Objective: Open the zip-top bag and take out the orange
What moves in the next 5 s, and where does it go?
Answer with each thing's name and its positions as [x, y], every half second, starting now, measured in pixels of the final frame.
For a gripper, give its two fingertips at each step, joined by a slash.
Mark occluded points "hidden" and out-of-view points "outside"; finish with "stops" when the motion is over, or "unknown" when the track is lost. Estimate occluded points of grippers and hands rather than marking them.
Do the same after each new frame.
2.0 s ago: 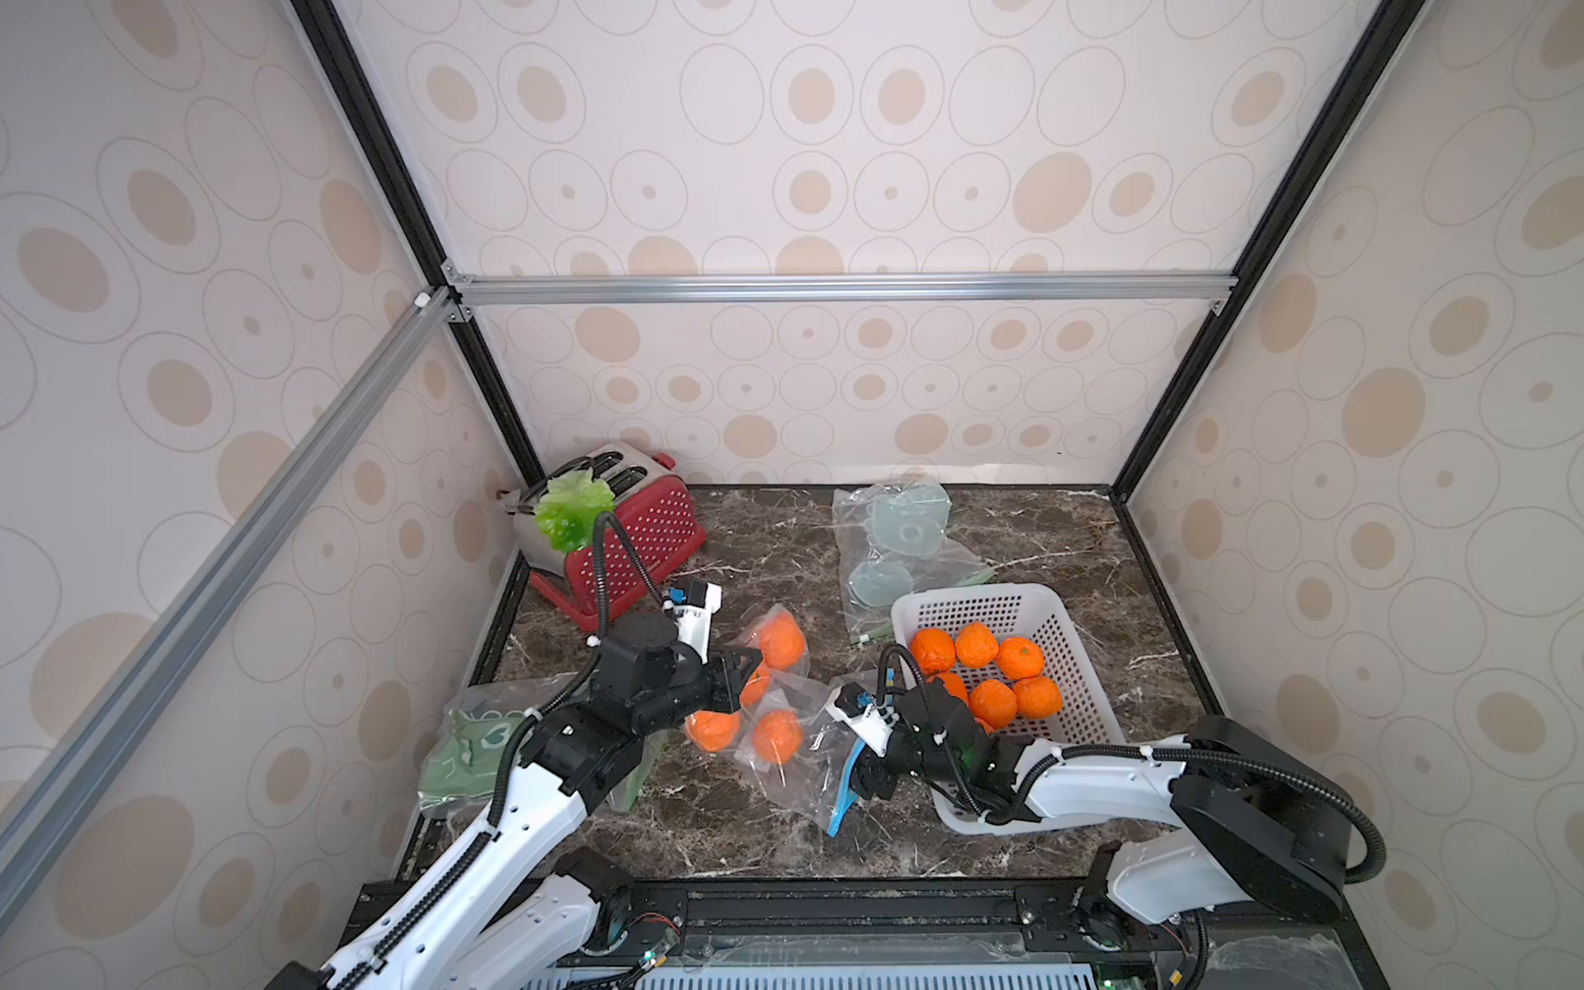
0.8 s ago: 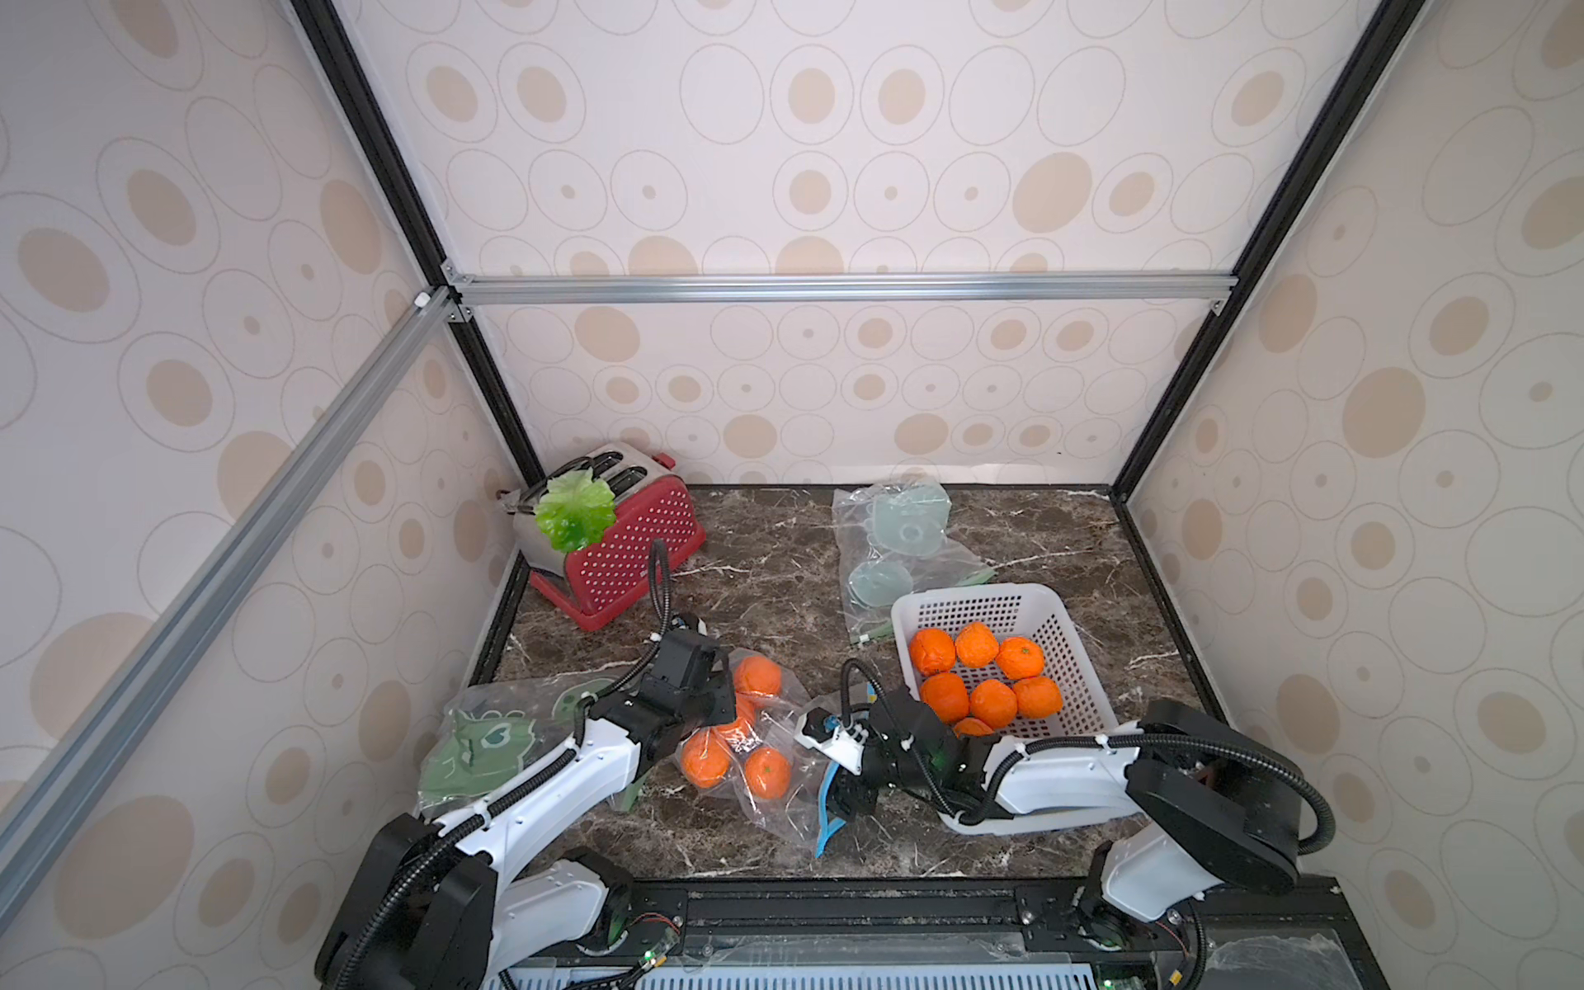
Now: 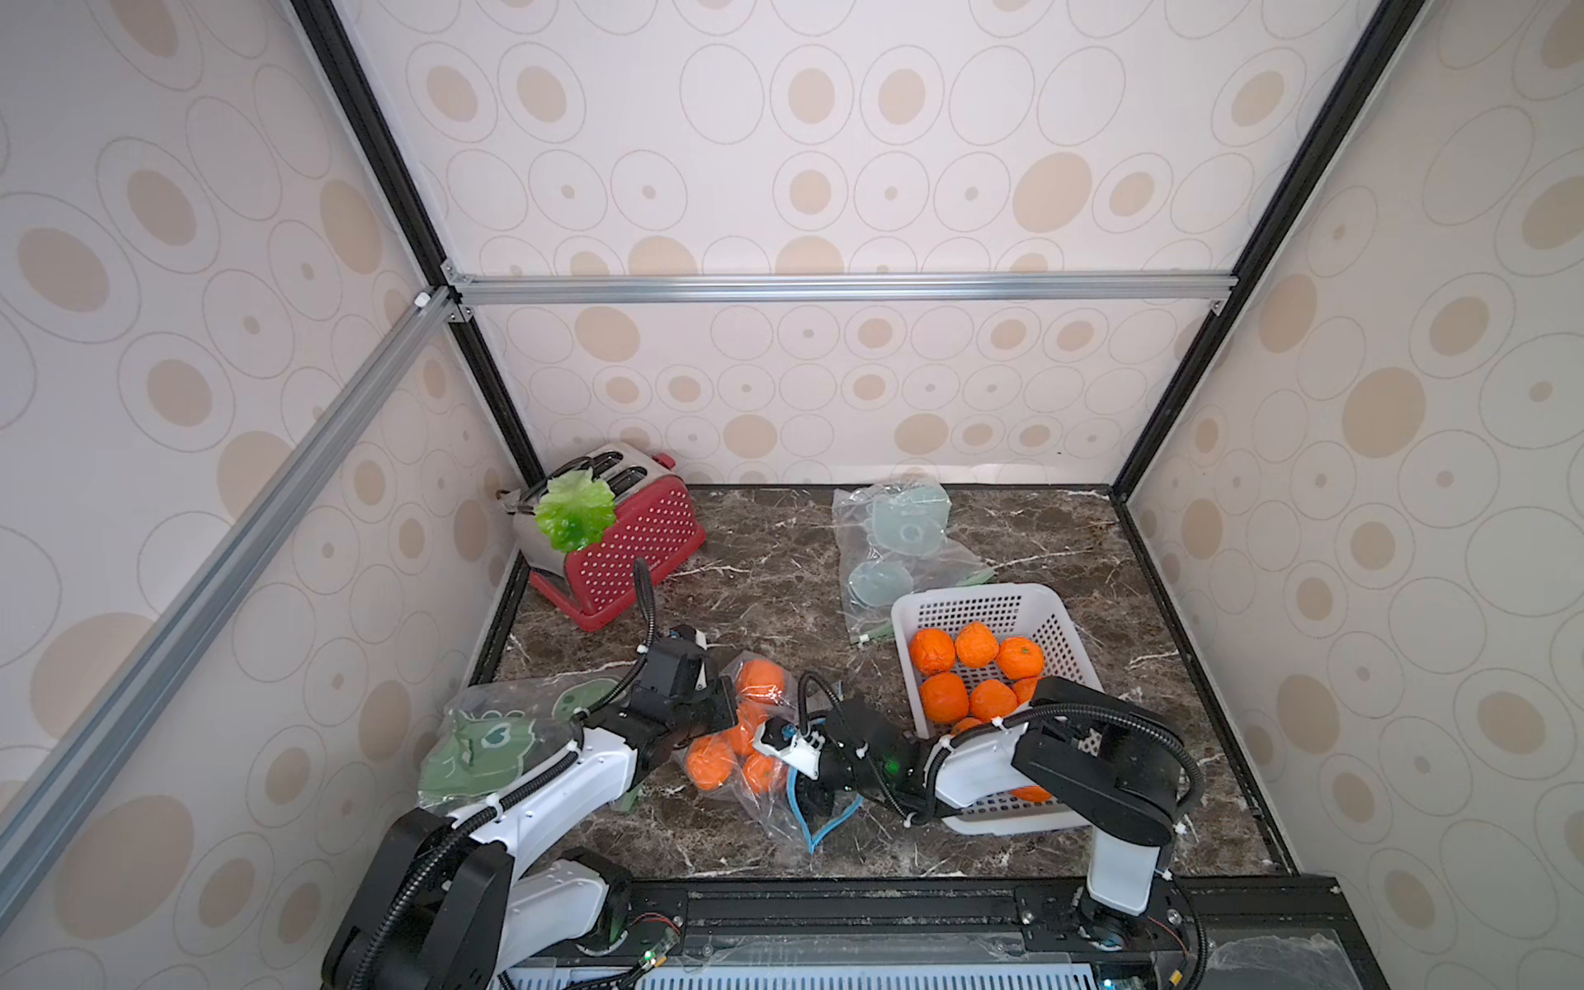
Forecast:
orange: [765, 767] [780, 752] [834, 728] hidden hidden hidden hidden [1012, 624] stops
orange: [760, 681] [745, 688] [728, 678] [726, 677] [725, 676] [725, 676] [725, 676] [726, 675] [727, 673] [731, 673] [742, 673]
robot's left gripper: [735, 701]/[736, 701] [708, 703]/[709, 703] [697, 699]/[698, 699] [695, 696]/[696, 695] [696, 695]/[696, 694] [696, 693]/[697, 692] [698, 693]/[698, 693] [700, 693]/[700, 693] [702, 692]/[702, 692] [710, 693]/[711, 692] [726, 701]/[726, 701]
robot's right gripper: [756, 795]/[768, 749] [771, 775]/[781, 738] [826, 749]/[838, 713] [885, 711]/[906, 680] [965, 644]/[998, 634] [1008, 625]/[1044, 627] [1001, 608]/[1049, 613] [926, 642]/[943, 634] [861, 757]/[865, 747] [818, 754]/[828, 731] [782, 764]/[796, 724]

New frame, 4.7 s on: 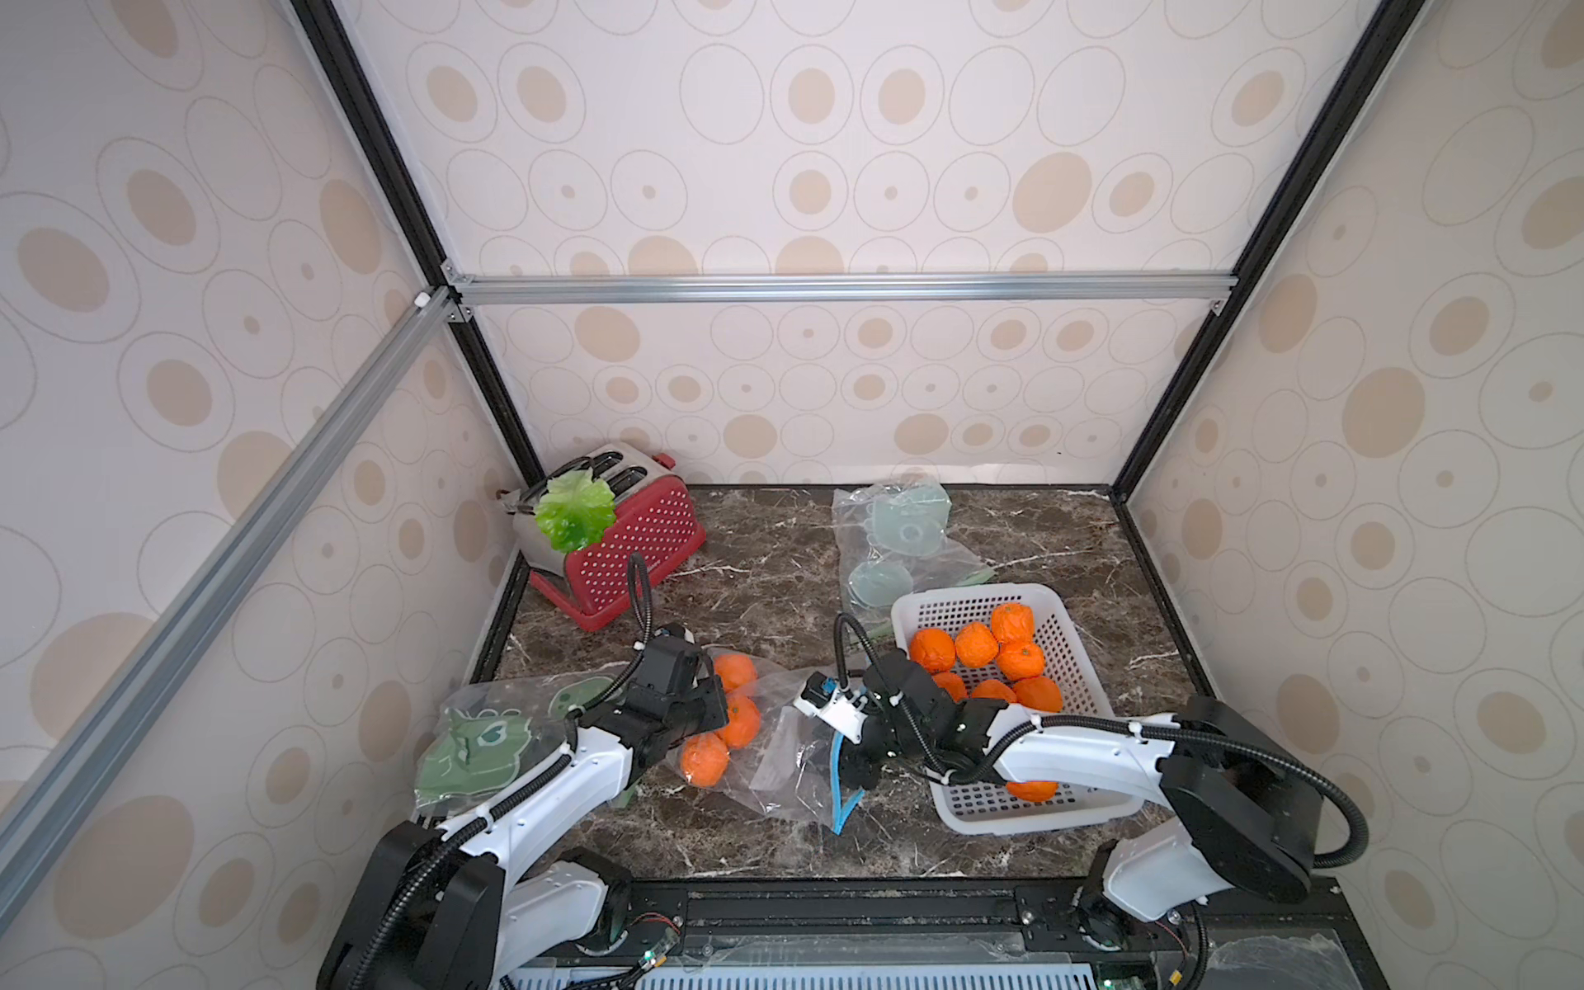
orange: [738, 720] [751, 722] [766, 721] [782, 715] [799, 709] [839, 703] [879, 698] [905, 686] [959, 656] [1008, 640] [1008, 655]
orange: [703, 757] [715, 756] [726, 755] [733, 756] [739, 757] [741, 745] [743, 732] stops
robot's left gripper: [715, 698]/[716, 698] [737, 701]/[738, 701] [750, 701]/[750, 701] [750, 702]/[751, 702] [734, 695]/[735, 694] [722, 690]/[723, 690] stops
robot's right gripper: [802, 764]/[813, 736] [775, 759]/[792, 716] [761, 750]/[781, 702] [754, 738]/[771, 700] [786, 733]/[803, 693] [836, 717]/[857, 678] [863, 721]/[887, 685] [877, 717]/[903, 681] [941, 665]/[979, 642] [988, 638]/[1032, 629] [994, 643]/[1036, 640]

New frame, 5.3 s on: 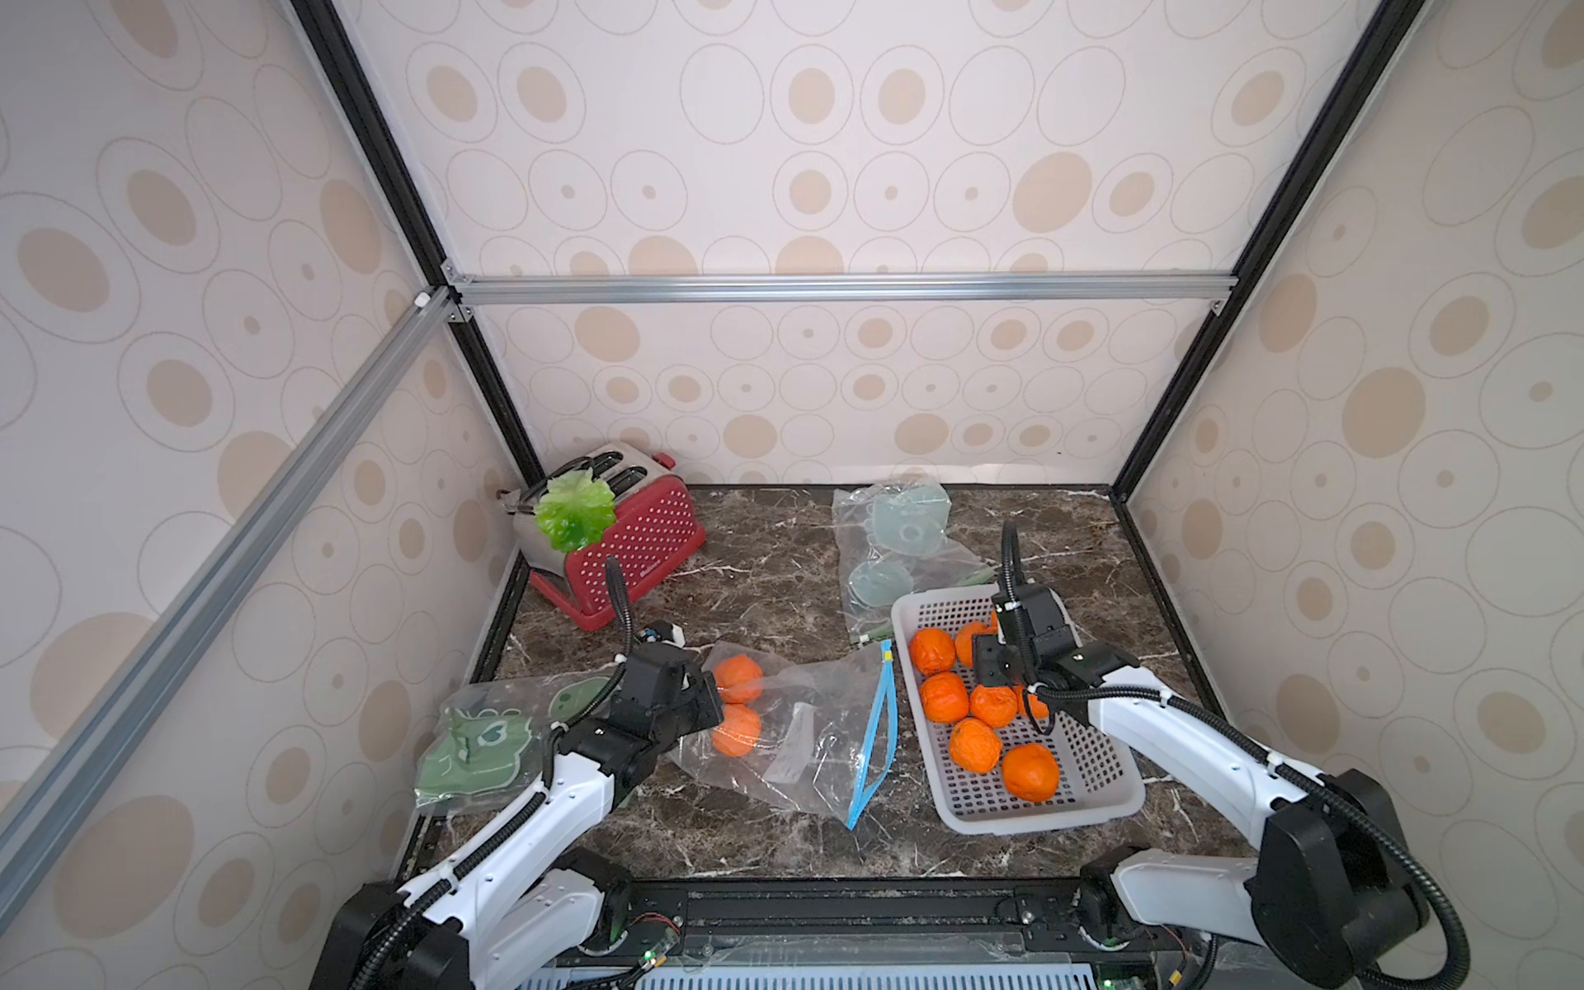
clear zip-top bag with blue seal: [789, 730] [789, 730] [789, 730] [788, 732] [779, 737] [765, 740] stops
robot's right gripper: [984, 648]/[1025, 647] [981, 645]/[1030, 643] [906, 687]/[920, 676] [860, 726]/[865, 719] [803, 758]/[818, 728] [755, 754]/[774, 712] [735, 759]/[754, 717] [743, 757]/[757, 724] [784, 756]/[803, 711] [792, 747]/[799, 723] [757, 766]/[768, 723]

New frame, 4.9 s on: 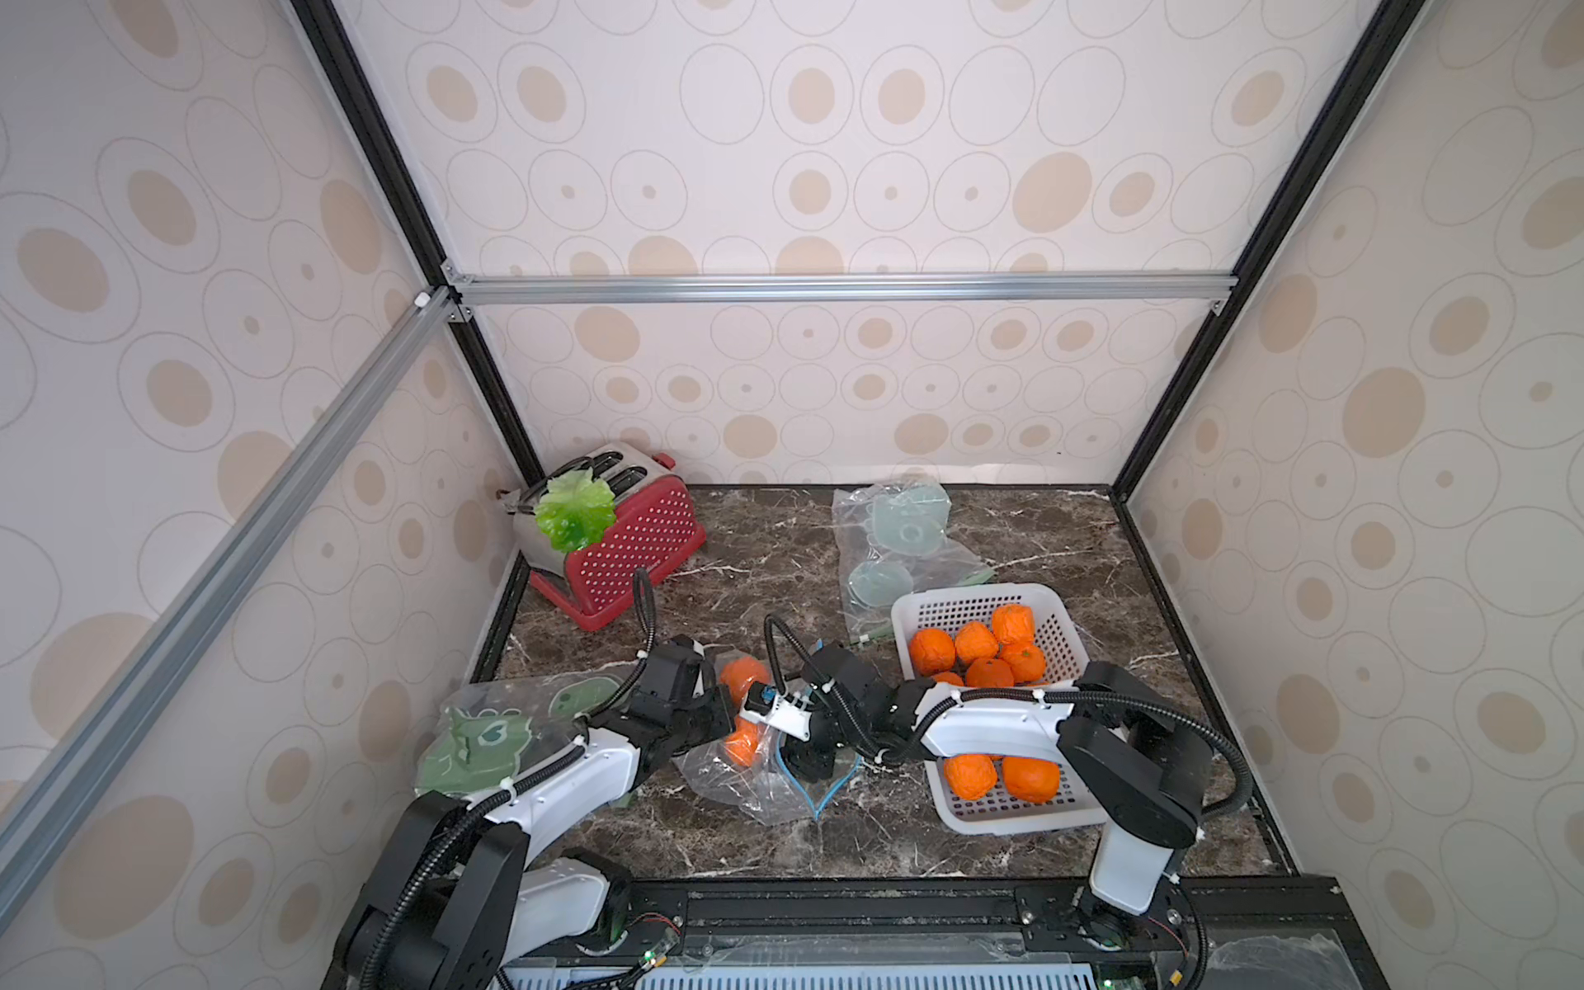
clear zip-top bag with blue seal: [762, 745] [752, 745] [750, 745] [772, 745] [781, 733] [784, 725] stops
orange: [743, 740] [740, 740] [750, 735] [777, 723] [800, 714] [802, 704] [789, 693] [799, 703] [794, 696] [792, 692] [820, 686]
robot's right gripper: [761, 765]/[770, 728] [740, 765]/[751, 717] [726, 761]/[737, 723] [771, 755]/[784, 716] [793, 727]/[812, 688] [796, 719]/[823, 680] [797, 712]/[815, 686] [812, 701]/[836, 669] [779, 709]/[802, 673] [773, 720]/[792, 691] [794, 701]/[813, 668]

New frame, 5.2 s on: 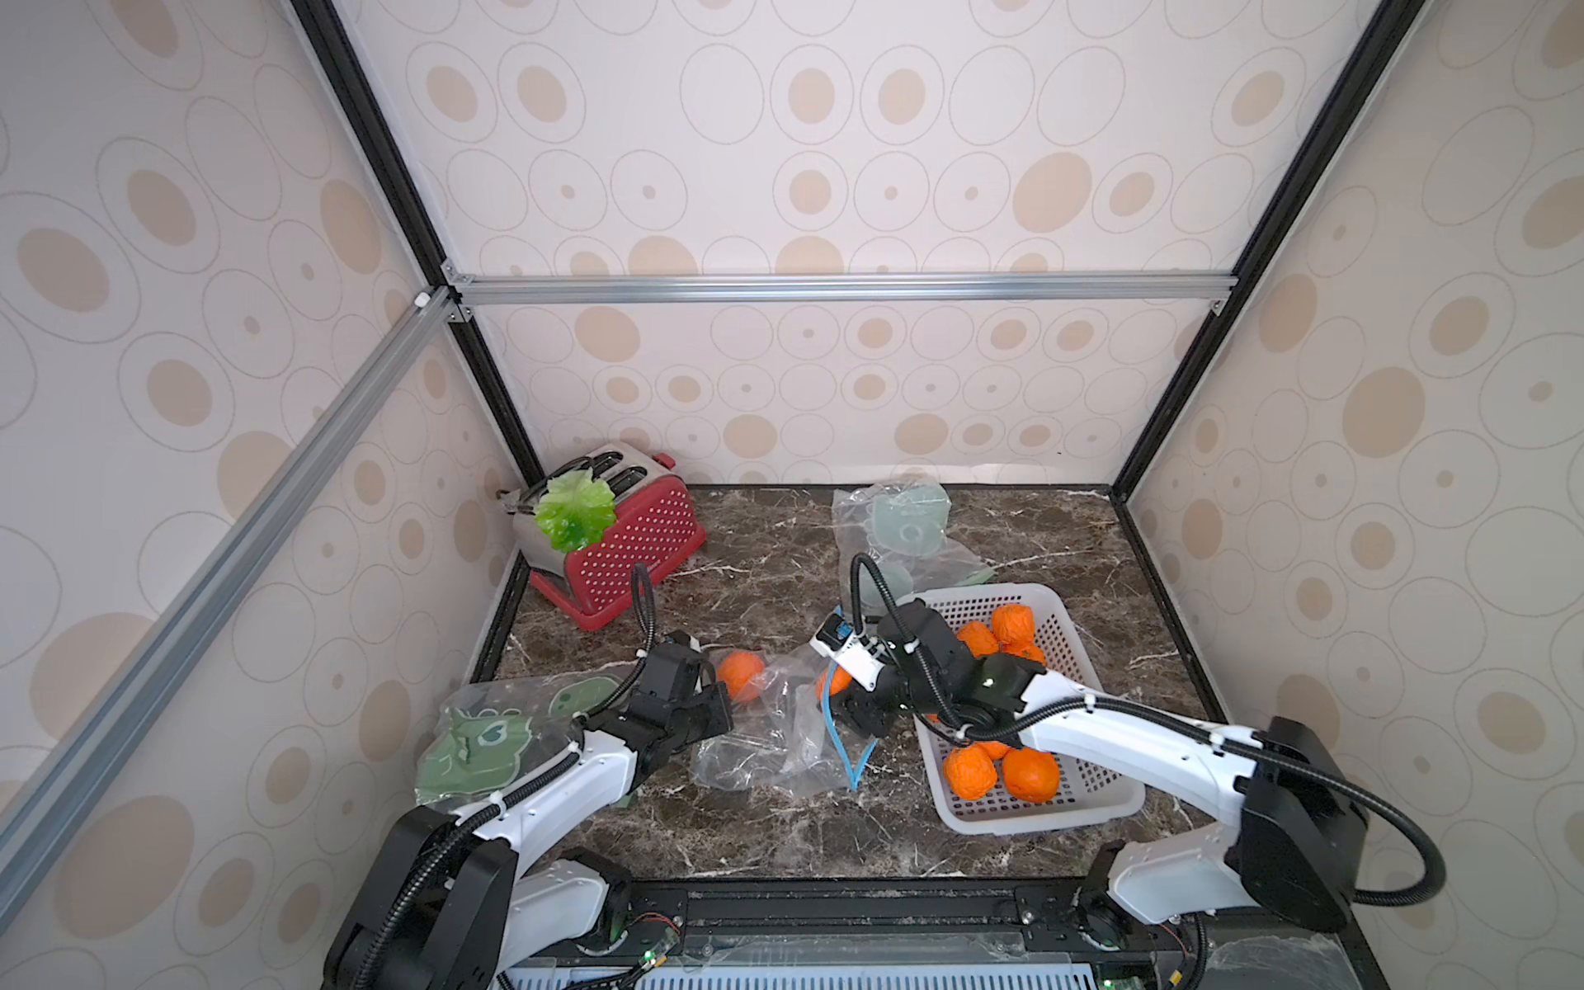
orange: [839, 683] hidden hidden hidden [1000, 740] stops
orange: [740, 673] [741, 673] [742, 673] [743, 673] [743, 673] [748, 674] [757, 676] [762, 676] [760, 678] [767, 686] [777, 701]
robot's left gripper: [723, 705]/[724, 705] [723, 705]/[723, 705] [723, 704]/[724, 703] [723, 704]/[724, 704] [723, 702]/[724, 702] [725, 702]/[726, 702] [757, 701]/[758, 701] [728, 697]/[765, 687] [720, 661]/[759, 649] [759, 651]/[759, 651] [766, 680]/[767, 680]
robot's right gripper: [819, 703]/[840, 669] [898, 674]/[929, 643] [973, 656]/[1014, 642] [965, 663]/[1018, 647] [900, 683]/[918, 668] [847, 726]/[854, 714] [801, 718]/[817, 692] [798, 715]/[814, 689] [801, 723]/[817, 696] [794, 730]/[810, 701] [789, 733]/[807, 703]

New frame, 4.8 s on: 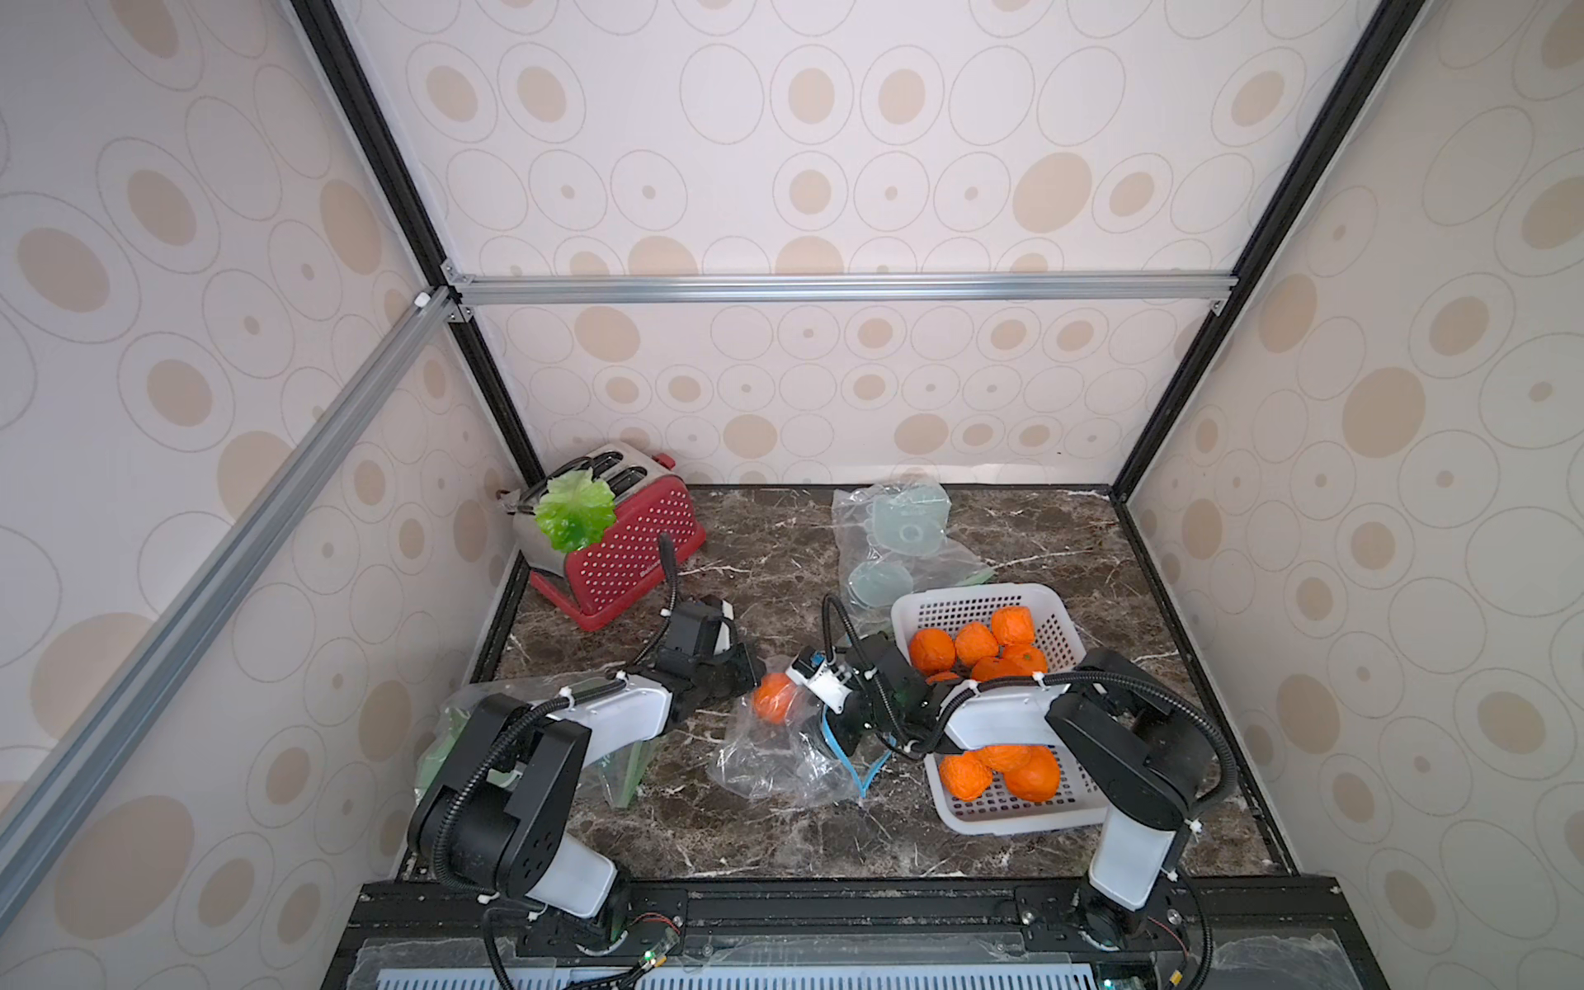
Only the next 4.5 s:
clear zip-top bag with blue seal: [795, 735] [797, 738] [800, 741] [803, 743] [804, 742] [795, 738] [787, 731] [781, 709] [762, 715] [755, 699]
orange: [775, 698] [779, 704] [785, 707] [792, 706] [805, 701] [819, 700] [839, 694] [870, 676] [897, 659] [959, 624]
robot's left gripper: [765, 669]/[765, 668] [771, 678]/[772, 678] [786, 680]/[786, 680] [797, 684]/[797, 684] [769, 680]/[769, 680] [726, 684]/[726, 683] [704, 681]/[705, 681] [694, 656]/[694, 656] [690, 642]/[691, 642] [697, 614]/[698, 614]
robot's right gripper: [792, 732]/[809, 702] [783, 734]/[802, 704] [779, 736]/[801, 702] [780, 737]/[800, 705] [796, 726]/[816, 689] [814, 723]/[835, 680] [829, 721]/[849, 678] [861, 692]/[890, 654] [885, 680]/[918, 646] [943, 645]/[985, 622]

